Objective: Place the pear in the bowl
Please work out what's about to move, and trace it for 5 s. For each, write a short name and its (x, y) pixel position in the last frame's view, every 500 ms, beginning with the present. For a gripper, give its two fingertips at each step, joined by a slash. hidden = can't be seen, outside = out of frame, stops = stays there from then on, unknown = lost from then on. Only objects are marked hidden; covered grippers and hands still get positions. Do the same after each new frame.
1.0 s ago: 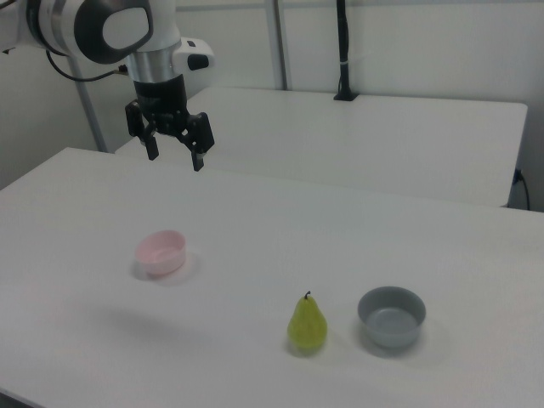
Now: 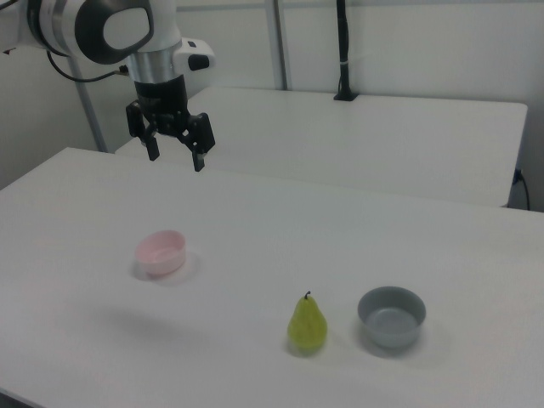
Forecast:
green pear: (307, 326) (307, 326) (307, 326) (307, 326) (307, 326) (307, 326) (298, 309) (285, 285) (267, 253) (237, 201) (201, 175)
gripper: (198, 168)/(157, 159) (225, 178)/(176, 179) (280, 210)/(227, 211) (313, 261)/(262, 259) (327, 299)/(278, 294) (330, 321)/(284, 315) (329, 330)/(293, 326) (317, 325)/(284, 318) (285, 259)/(252, 253) (251, 197)/(217, 193) (214, 172)/(183, 168)

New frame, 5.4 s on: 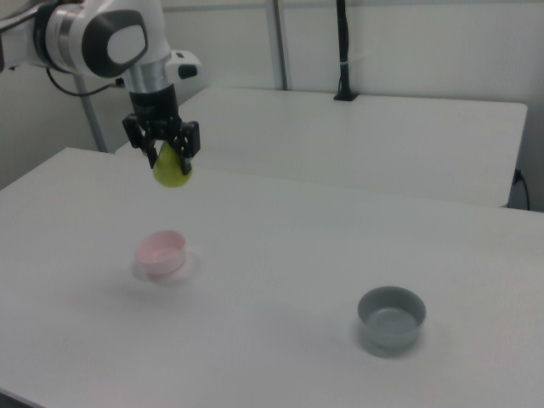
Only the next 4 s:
green pear: (172, 165) (164, 200) (158, 229) (159, 239) (159, 244) stops
gripper: (186, 172)/(158, 168) (180, 208)/(153, 205) (171, 233)/(145, 230) (172, 246)/(146, 245) (179, 242)/(145, 240) (177, 218)/(144, 214) (181, 183)/(147, 178) (181, 166)/(145, 158) (191, 160)/(151, 154)

